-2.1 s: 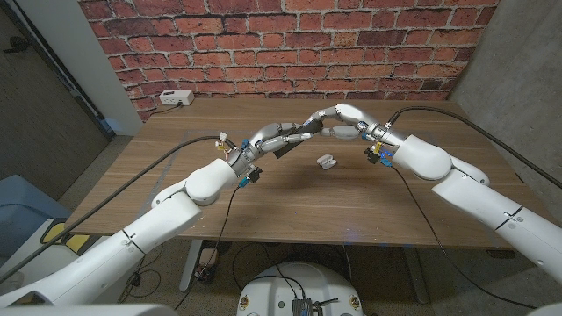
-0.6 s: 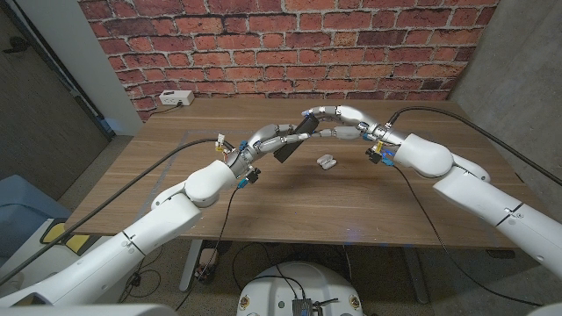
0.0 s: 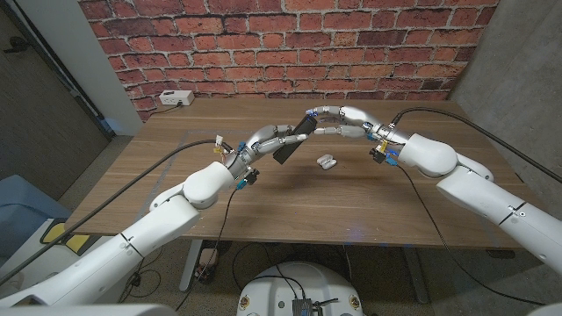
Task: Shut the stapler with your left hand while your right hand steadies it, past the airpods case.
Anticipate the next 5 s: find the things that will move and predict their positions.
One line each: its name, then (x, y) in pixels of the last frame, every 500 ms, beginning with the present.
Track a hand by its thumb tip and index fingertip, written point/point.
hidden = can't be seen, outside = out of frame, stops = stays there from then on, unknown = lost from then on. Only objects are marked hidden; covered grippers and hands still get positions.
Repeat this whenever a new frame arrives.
left hand: (306, 137)/(300, 129) (305, 134)/(298, 127) (303, 129)/(295, 125) (299, 126)/(294, 124) (293, 126)/(292, 124) (293, 126)/(293, 124) (292, 126)/(294, 124) (291, 123)/(295, 122) (288, 121)/(296, 120) stops
right hand: (314, 132)/(306, 112) (321, 116)/(315, 104) (327, 110)/(321, 100) (329, 109)/(324, 99) (328, 110)/(324, 101) stops

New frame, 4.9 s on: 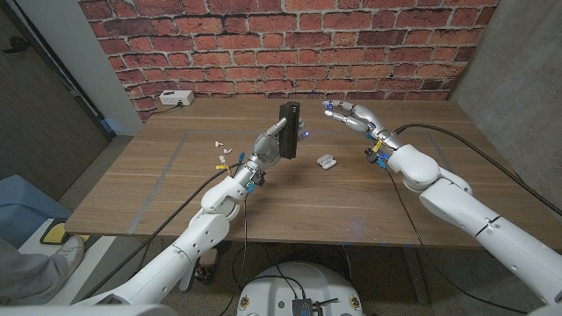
black stapler: (289, 131) (290, 131) (292, 132) (295, 133) (297, 134) (298, 135) (299, 136) stops
left hand: (285, 119)/(297, 119) (287, 120)/(298, 120) (288, 121)/(300, 121) (291, 122)/(302, 123) (292, 123)/(304, 124) (294, 123)/(306, 125) (295, 124)/(307, 126) (297, 125)/(308, 126) stops

